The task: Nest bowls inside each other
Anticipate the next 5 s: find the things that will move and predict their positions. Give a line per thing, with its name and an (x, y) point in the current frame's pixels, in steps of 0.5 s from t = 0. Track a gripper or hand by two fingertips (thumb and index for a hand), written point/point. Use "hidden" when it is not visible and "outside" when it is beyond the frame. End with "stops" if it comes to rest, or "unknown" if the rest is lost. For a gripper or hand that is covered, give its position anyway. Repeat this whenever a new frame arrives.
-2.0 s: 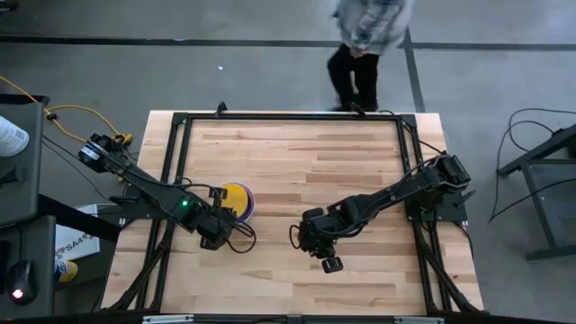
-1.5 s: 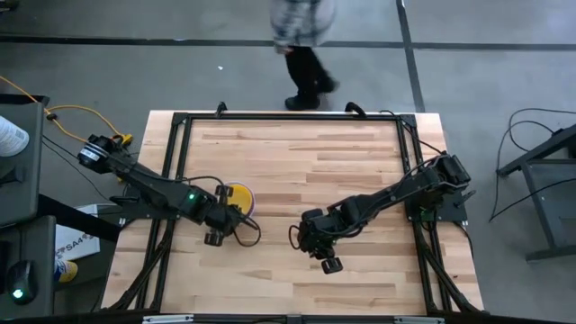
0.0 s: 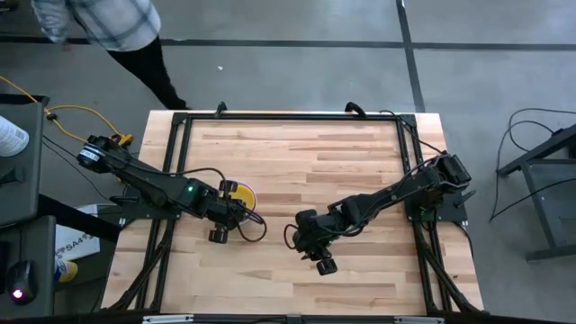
human hand: (68, 45)/(65, 50) (66, 29)/(71, 34) (22, 17)/(27, 23) (4, 12)/(8, 16) outside outside outside outside outside outside outside
robot's left gripper: (239, 213)/(238, 216) (240, 212)/(239, 216) (246, 213)/(245, 217) (235, 201)/(235, 205) (222, 196)/(222, 200) (219, 197)/(218, 201) (216, 200)/(215, 204) (218, 203)/(217, 207) (222, 206)/(221, 210) stops
robot's right gripper: (302, 259)/(300, 253) (303, 248)/(300, 242) (315, 240)/(312, 234) (326, 237)/(323, 230) stops

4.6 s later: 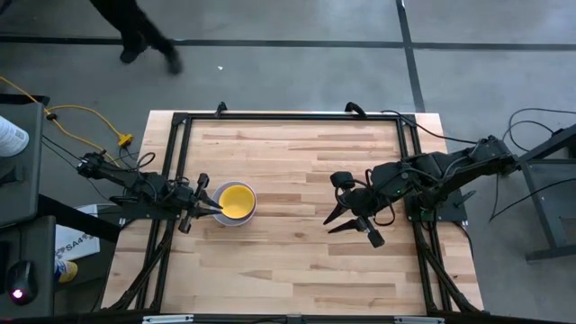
human hand: outside outside outside outside (384, 69)/(384, 72) (476, 121)/(483, 125) outside outside outside outside outside
robot's right gripper: (328, 233)/(324, 226) (327, 233)/(324, 226) (327, 233)/(324, 226) (328, 234)/(324, 227) (328, 235)/(324, 228) (331, 241)/(326, 234) (338, 233)/(334, 227) (357, 222)/(354, 216) (371, 223)/(368, 218) (379, 230)/(374, 225) (372, 220)/(369, 214)

